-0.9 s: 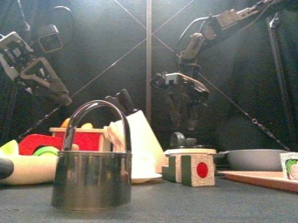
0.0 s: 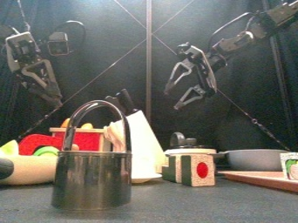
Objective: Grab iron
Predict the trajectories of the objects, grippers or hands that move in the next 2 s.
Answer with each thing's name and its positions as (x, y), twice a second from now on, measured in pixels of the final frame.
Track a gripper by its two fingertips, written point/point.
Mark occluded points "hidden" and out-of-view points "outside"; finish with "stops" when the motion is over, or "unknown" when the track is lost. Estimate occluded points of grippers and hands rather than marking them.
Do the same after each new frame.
left gripper: (61, 105)/(57, 107) (52, 113)/(45, 115) (42, 121)/(33, 123) (35, 133)/(26, 133) (28, 147)/(21, 144)
right gripper: (166, 94)/(176, 108) (168, 98)/(178, 112) (171, 102)/(179, 115) (172, 105)/(180, 119) (172, 109)/(181, 122)

